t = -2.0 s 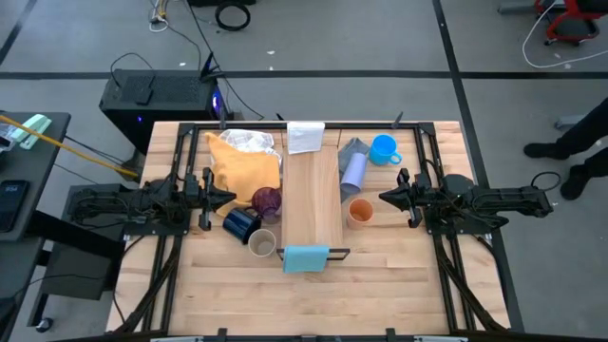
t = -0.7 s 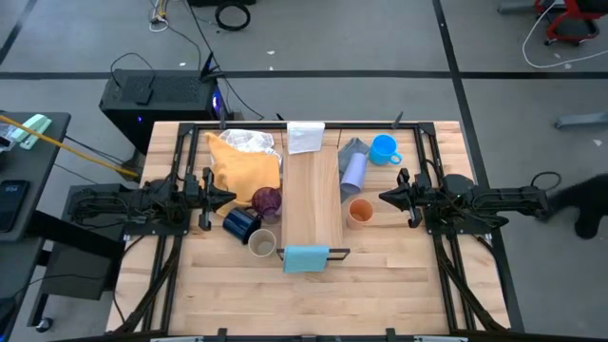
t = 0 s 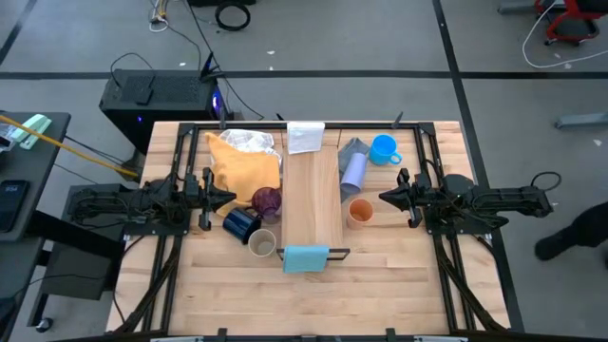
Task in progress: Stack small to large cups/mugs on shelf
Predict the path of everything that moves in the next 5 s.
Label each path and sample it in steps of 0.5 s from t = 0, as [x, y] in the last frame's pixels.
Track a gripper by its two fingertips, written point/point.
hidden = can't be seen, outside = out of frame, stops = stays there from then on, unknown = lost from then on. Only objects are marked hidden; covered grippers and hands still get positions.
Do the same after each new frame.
robot's left gripper: [237, 195]/[237, 197] [237, 195]/[237, 197] [237, 196]/[237, 197] [237, 195]/[237, 197] [237, 195]/[237, 197] [237, 196]/[237, 197] [237, 195]/[237, 197] [202, 178]/[201, 180] [251, 167]/[251, 172] [278, 142]/[279, 147] [297, 140]/[297, 144]
robot's right gripper: [379, 196]/[379, 195] [380, 196]/[379, 195] [380, 196]/[379, 195] [380, 196]/[379, 195] [379, 196]/[379, 195] [379, 196]/[379, 195] [380, 196]/[379, 195] [380, 193]/[380, 192] [385, 186]/[385, 185] [400, 174]/[400, 173] [420, 159]/[420, 159]

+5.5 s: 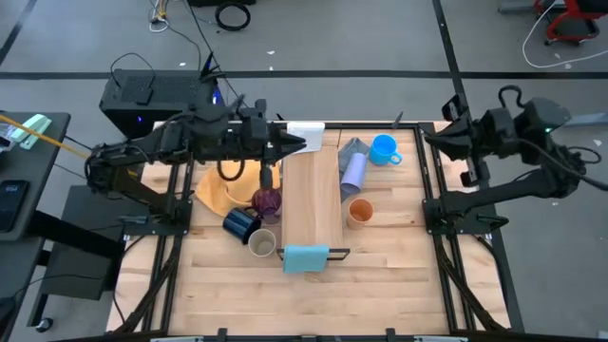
robot's left gripper: [304, 139]/[305, 142] [271, 152]/[272, 155] [255, 166]/[257, 169] [266, 173]/[270, 180] [273, 172]/[277, 178] [272, 173]/[276, 179] [256, 177]/[260, 183] [258, 182]/[263, 191] [257, 182]/[265, 196] [262, 184]/[269, 197] [266, 185]/[273, 199]
robot's right gripper: [424, 138]/[424, 137] [402, 136]/[402, 135] [398, 129]/[398, 128] [397, 130]/[398, 129] [397, 130]/[398, 129] [391, 133]/[391, 132] [375, 140]/[375, 140] stops

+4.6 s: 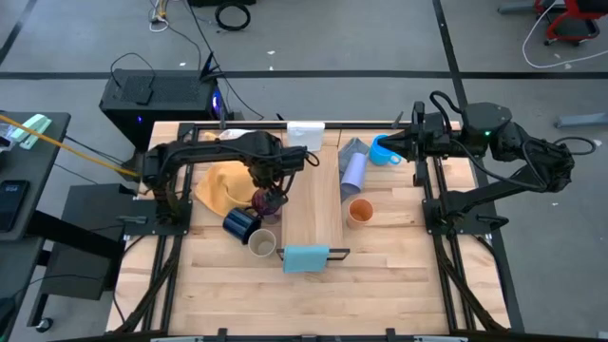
translucent purple cup: [268, 205] [268, 205] [268, 205] [268, 205] [268, 205] [271, 204] [272, 198] [274, 191] [279, 179] [290, 152] [289, 166]
dark blue mug: [242, 224] [242, 224] [242, 224] [242, 224] [242, 224] [241, 224] [236, 225] [231, 226] stops
robot's left gripper: [263, 184]/[270, 198] [266, 185]/[273, 199] [267, 186]/[273, 198] [269, 188]/[274, 196] [270, 189]/[273, 197] [271, 192]/[271, 192] [264, 191]/[264, 192] [258, 184]/[258, 184] [278, 160]/[278, 161] [279, 136]/[280, 136] [287, 157]/[287, 157]

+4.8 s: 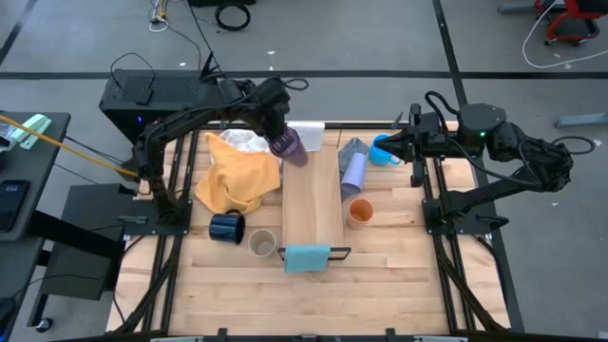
translucent purple cup: [288, 147] [291, 194] [295, 205] [295, 197] [291, 178] [287, 158] [290, 156] [295, 154] [295, 149] [292, 145] [290, 145]
robot's left gripper: [281, 140]/[282, 140] [285, 180]/[285, 181] [290, 196]/[290, 197] [290, 190]/[290, 191] [281, 155]/[282, 156] [277, 146]/[277, 146] [280, 146]/[280, 147] [284, 145]/[285, 146] [283, 143]/[283, 143] [278, 133]/[279, 134] [279, 135]/[280, 135]

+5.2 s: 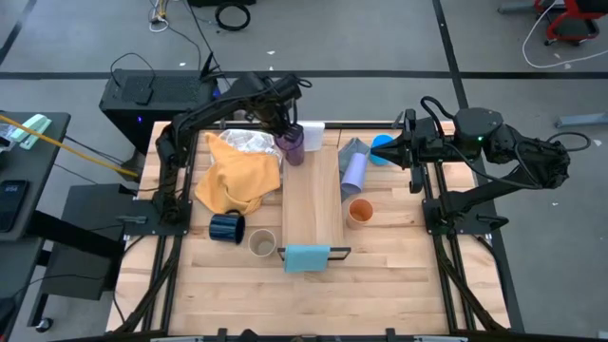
robot's left gripper: [280, 136]/[281, 136] [283, 141]/[283, 142] [284, 141]/[284, 141] [285, 143]/[285, 143] [285, 142]/[287, 143] [287, 140]/[291, 142] [286, 140]/[293, 144] [284, 139]/[293, 144] [284, 128]/[292, 134] [284, 138]/[291, 145] [341, 150]/[342, 166]

